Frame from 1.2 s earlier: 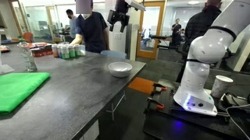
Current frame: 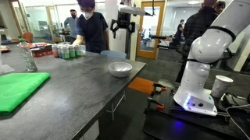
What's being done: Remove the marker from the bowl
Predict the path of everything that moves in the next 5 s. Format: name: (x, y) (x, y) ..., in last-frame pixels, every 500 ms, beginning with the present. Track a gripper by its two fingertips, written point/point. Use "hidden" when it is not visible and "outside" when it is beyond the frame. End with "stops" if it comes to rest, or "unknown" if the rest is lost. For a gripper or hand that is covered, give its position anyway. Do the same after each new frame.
white marker with black cap: hidden hidden hidden hidden hidden hidden hidden (121, 69) (118, 59) (110, 54) (103, 64)
gripper: (127, 39)/(114, 38) (127, 51)/(114, 49) (127, 59)/(115, 57) (128, 65)/(117, 62) (128, 68)/(118, 66) (127, 70)/(117, 68) (124, 72)/(120, 71) (122, 70)/(120, 70) (120, 58)/(118, 57) (112, 53)/(109, 52) (102, 59)/(99, 59)

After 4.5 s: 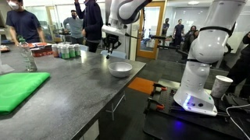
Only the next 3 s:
white marker with black cap: (109, 54) (102, 64) (96, 74) (98, 80) (101, 84) (101, 86) (101, 86)
gripper: (111, 53)/(109, 52) (101, 60)/(99, 59) (94, 71)/(91, 71) (96, 83)/(94, 84) (99, 83)/(97, 84) (101, 79)/(95, 83) (102, 66)/(93, 69)

